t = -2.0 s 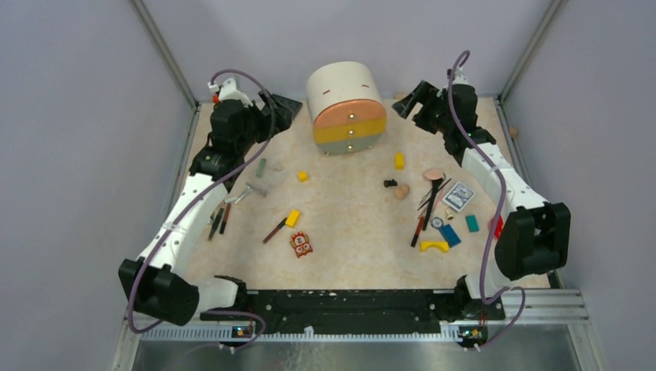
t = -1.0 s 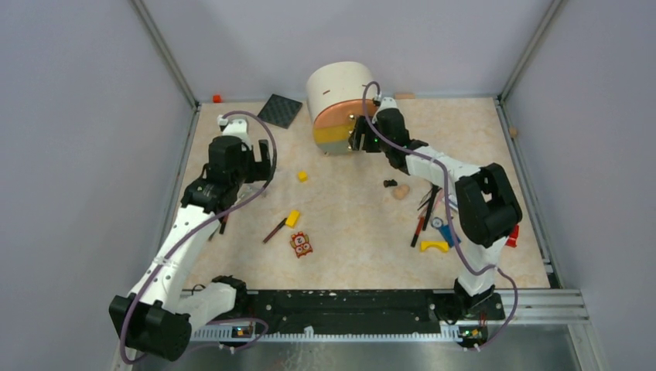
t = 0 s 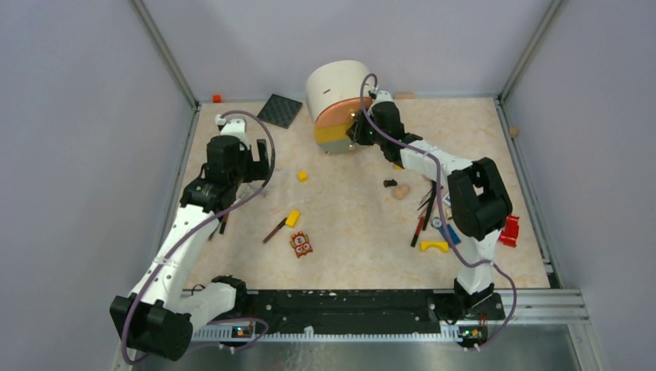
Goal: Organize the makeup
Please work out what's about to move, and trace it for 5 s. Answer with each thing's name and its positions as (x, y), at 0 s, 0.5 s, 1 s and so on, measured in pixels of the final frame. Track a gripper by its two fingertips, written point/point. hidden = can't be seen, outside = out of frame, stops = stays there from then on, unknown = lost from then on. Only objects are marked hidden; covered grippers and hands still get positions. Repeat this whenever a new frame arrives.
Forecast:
yellow drawer: (350, 129) (351, 133) (355, 139) stops
robot's right gripper: (347, 133)/(352, 133) (351, 142)/(355, 142) (354, 157)/(358, 157) (358, 164)/(362, 164) (356, 167)/(370, 167) (376, 169)/(395, 171) (398, 180)/(422, 189) (392, 190)/(407, 196) (394, 190)/(407, 195) (400, 190)/(407, 194) (417, 159)/(426, 163)

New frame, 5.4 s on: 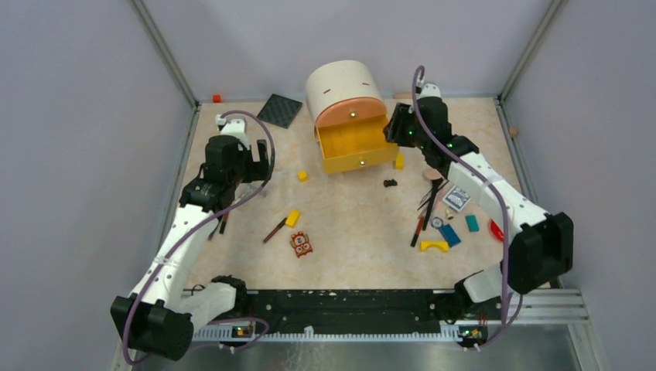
large black makeup brush: (432, 203) (432, 203) (432, 203) (432, 203) (432, 203) (432, 201) (433, 199) (429, 168) (405, 140) (370, 140) hidden
robot's right gripper: (386, 130)/(398, 131) (373, 132)/(393, 134) (420, 129)/(442, 136) (431, 176)/(444, 181) (428, 192)/(438, 195) (429, 194)/(434, 196) (435, 188)/(438, 189) (436, 171)/(439, 172) (405, 130)/(407, 132) (363, 103)/(371, 113) (390, 108)/(403, 119)

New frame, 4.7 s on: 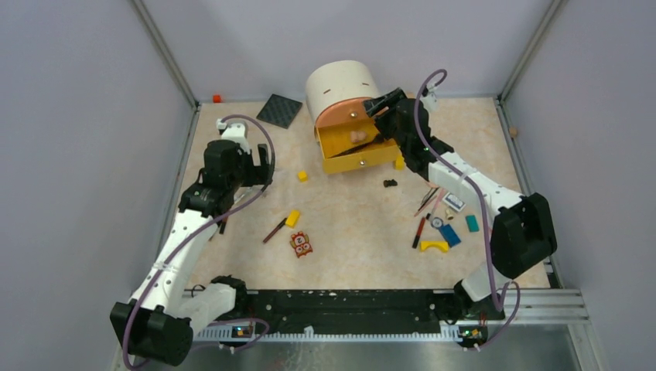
round pink powder puff: (435, 178) (435, 178) hidden (435, 178) hidden hidden (435, 178) (439, 165) (433, 135) (370, 126) (359, 149)
robot's right gripper: (364, 102)/(374, 115) (408, 114)/(424, 124) (428, 179)/(442, 186) (423, 204)/(439, 211) (424, 192)/(435, 197) (429, 181)/(440, 187) (436, 183)/(440, 185) (443, 172)/(445, 173) (438, 139)/(439, 140) (373, 116)/(382, 119) (386, 134)/(399, 136)

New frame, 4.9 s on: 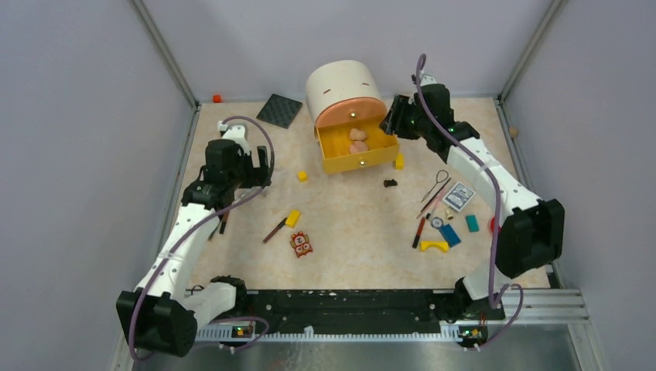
robot's left gripper: (239, 173)/(269, 171) (242, 175)/(270, 174) (242, 178)/(270, 176) (242, 178)/(269, 176) (238, 178)/(267, 175) (233, 176)/(262, 173) (218, 177)/(248, 171) (220, 189)/(247, 180) (212, 206)/(237, 191) (217, 190)/(242, 177) (226, 185)/(251, 172)
robot's right gripper: (380, 125)/(393, 127) (400, 169)/(413, 171) (403, 181)/(415, 184) (402, 182)/(414, 185) (401, 184)/(413, 187) (401, 181)/(413, 184) (398, 168)/(410, 171) (419, 172)/(432, 176) (427, 176)/(440, 181) (428, 177)/(444, 184) (435, 184)/(454, 196)

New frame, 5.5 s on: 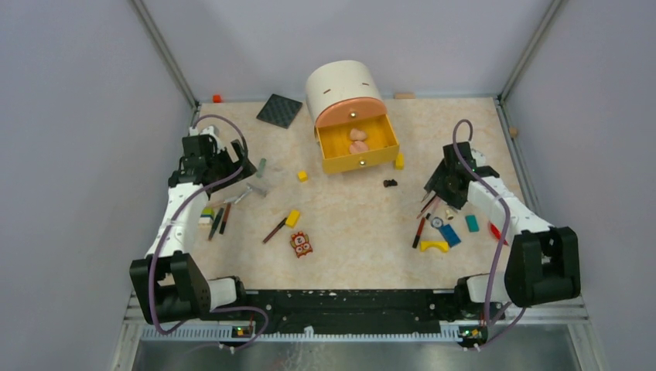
slim pink brush with black tip: (436, 203) (436, 203) (436, 203) (435, 201) (418, 178) (382, 143) (359, 125) (356, 135) (354, 145) (353, 151) (353, 151)
robot's left gripper: (231, 181)/(255, 170) (229, 177)/(255, 167) (230, 177)/(255, 167) (230, 178)/(256, 168) (231, 178)/(257, 169) (231, 176)/(257, 167) (230, 176)/(256, 166) (229, 175)/(254, 166) (232, 184)/(257, 177) (230, 192)/(255, 187) (245, 176)/(270, 180)
robot's right gripper: (431, 191)/(448, 202) (433, 199)/(440, 203) (437, 200)/(440, 202) (438, 200)/(438, 200) (442, 162)/(442, 162) (392, 126)/(392, 126) (354, 119)/(357, 122) (370, 111)/(378, 118) (400, 149)/(412, 153) (404, 185)/(418, 189) (421, 192)/(435, 198)

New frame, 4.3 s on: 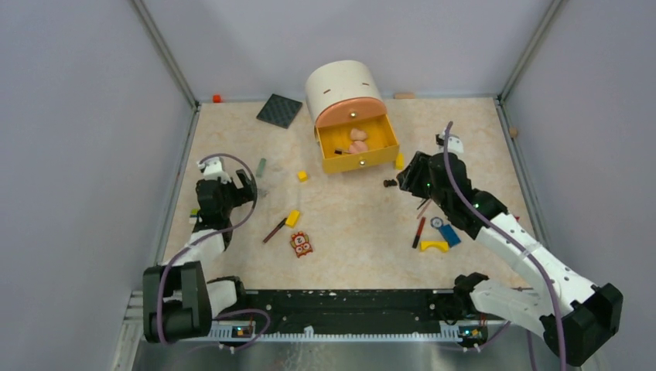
robot's left gripper: (227, 188)/(252, 182) (238, 182)/(263, 182) (244, 173)/(270, 177) stops
robot's right gripper: (399, 175)/(413, 178) (420, 193)/(433, 199) (425, 194)/(438, 201) (427, 192)/(440, 199) (427, 192)/(440, 200) (427, 192)/(441, 199) (427, 187)/(440, 193) (434, 188)/(447, 195) (439, 187)/(446, 192) (438, 185)/(441, 187) (439, 189)/(440, 190)

